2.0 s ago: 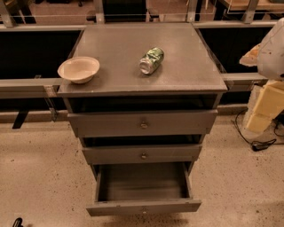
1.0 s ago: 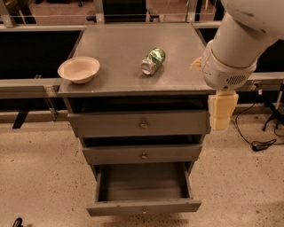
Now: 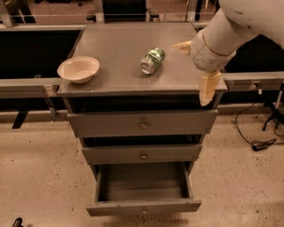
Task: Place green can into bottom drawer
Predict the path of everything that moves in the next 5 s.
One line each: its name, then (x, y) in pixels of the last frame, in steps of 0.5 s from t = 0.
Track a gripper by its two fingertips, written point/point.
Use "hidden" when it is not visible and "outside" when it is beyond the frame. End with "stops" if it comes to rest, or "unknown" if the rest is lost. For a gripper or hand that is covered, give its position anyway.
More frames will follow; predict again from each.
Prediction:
green can: (153, 61) (152, 61) (152, 61) (152, 61) (152, 61) (152, 61) (154, 61) (158, 62) (166, 63) (176, 61) (182, 67)
robot gripper: (173, 47)/(204, 105) (157, 42)/(197, 86) (140, 45)/(186, 73) (133, 43)/(180, 66) (133, 48)/(172, 65) (138, 54)/(164, 65) (143, 56)/(161, 67) (148, 57)/(164, 70) (156, 56)/(169, 73) (168, 53)/(178, 71) (176, 59)/(182, 78)

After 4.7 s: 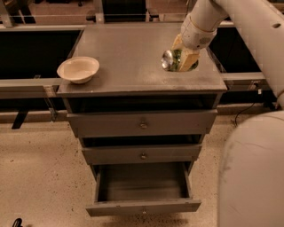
green can: (180, 60) (181, 72) (180, 80) (182, 83) (185, 84) (188, 85) (190, 92) (188, 105) (186, 117) (183, 145) (183, 148)
robot gripper: (172, 52)/(181, 71) (174, 64)/(180, 83) (174, 72)/(179, 91) (176, 75)/(180, 94) (178, 76)/(183, 95) (181, 77)/(186, 96) (183, 83)/(188, 103) (182, 97)/(185, 115) (180, 110)/(183, 128) (179, 137)/(179, 153) (179, 141)/(178, 156)

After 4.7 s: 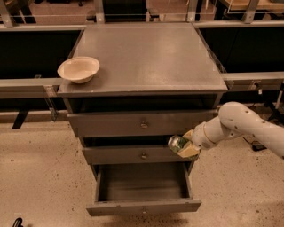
green can: (183, 147) (182, 149) (179, 157) (175, 165) (172, 168) (169, 172) (167, 175) (164, 180) (163, 183) stops
robot gripper: (180, 139)/(180, 156) (178, 142)/(178, 157) (176, 149)/(174, 164) (173, 157)/(170, 172) (171, 160)/(167, 176) (168, 164)/(165, 179) (166, 167)/(163, 182) (163, 172)/(161, 186) (162, 175)/(160, 189) stops

